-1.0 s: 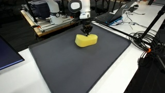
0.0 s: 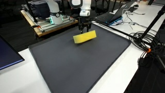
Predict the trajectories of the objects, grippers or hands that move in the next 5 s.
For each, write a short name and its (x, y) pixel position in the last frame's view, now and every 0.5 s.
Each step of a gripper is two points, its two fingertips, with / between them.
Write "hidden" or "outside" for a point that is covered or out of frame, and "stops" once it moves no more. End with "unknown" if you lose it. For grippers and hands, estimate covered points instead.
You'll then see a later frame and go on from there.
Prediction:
yellow sponge: (85, 37) (85, 41) stops
gripper: (82, 34)/(88, 33) (79, 29)/(86, 28) (83, 21)/(90, 22) (90, 18)/(96, 19) (94, 22)/(98, 24) (95, 25)/(98, 26) (93, 27)/(95, 28) (87, 26)/(90, 27) (83, 23)/(86, 25) (78, 23)/(82, 24) (78, 23)/(83, 24)

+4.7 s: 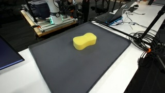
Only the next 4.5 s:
gripper: (78, 23)/(83, 24) (78, 24)/(83, 24) (75, 23)/(81, 21) (70, 27)/(77, 23) (68, 34)/(75, 29) (67, 35)/(74, 30) (65, 36)/(74, 32) (71, 32)/(80, 27) (80, 29)/(88, 25) (88, 28)/(94, 25)

